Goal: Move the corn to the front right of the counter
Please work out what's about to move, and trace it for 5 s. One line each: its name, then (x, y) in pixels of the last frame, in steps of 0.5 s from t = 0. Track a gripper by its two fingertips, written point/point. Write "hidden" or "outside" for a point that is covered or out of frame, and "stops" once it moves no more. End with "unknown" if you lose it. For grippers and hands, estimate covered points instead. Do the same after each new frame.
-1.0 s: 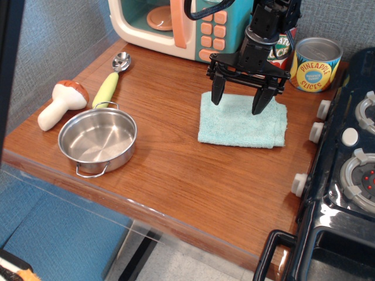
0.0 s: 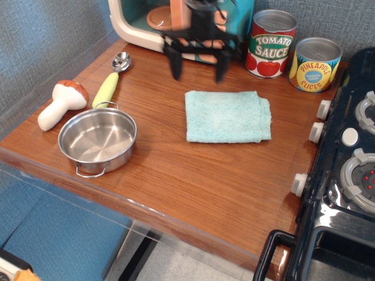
spoon with yellow-green corn-like handle: (110, 84) (110, 84) (110, 84) (110, 84) (111, 85) (120, 74) (147, 65) (188, 67) (173, 91) (168, 101) (209, 142)
steel pot with two handles: (98, 140) (98, 140) (98, 140) (98, 140) (98, 140) (104, 135) (119, 129) (142, 129) (132, 138) stops
black robot gripper: (176, 79)/(220, 81) (130, 59)/(169, 59) (109, 73)/(145, 78) (90, 81)/(125, 85) (100, 83)/(119, 83) (111, 72)/(128, 73) (136, 62)/(154, 62) (177, 61)/(196, 63) (163, 82)/(182, 87) (160, 90)/(179, 96) (203, 129)/(223, 136)

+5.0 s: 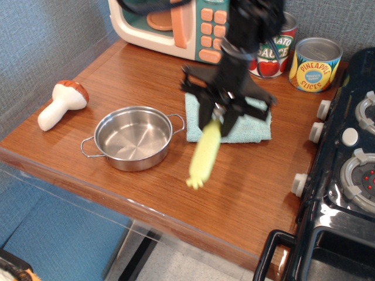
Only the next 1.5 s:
spoon with yellow-green corn-like handle: (209, 142) (230, 188) stops
black robot gripper: (203, 129)/(223, 136) (225, 176)/(245, 187) (218, 169)/(247, 185) (205, 146)/(248, 166)

